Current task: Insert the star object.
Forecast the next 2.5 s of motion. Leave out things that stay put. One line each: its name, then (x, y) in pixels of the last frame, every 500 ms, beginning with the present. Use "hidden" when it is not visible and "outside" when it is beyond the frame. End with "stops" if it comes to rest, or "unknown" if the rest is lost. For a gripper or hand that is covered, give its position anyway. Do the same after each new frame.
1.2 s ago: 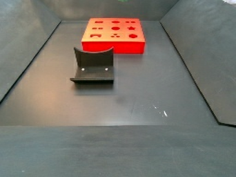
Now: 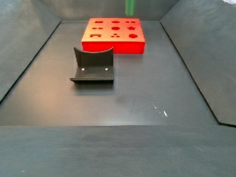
green star-shaped peg: (130, 7) (130, 11) (131, 12) (132, 14) stops

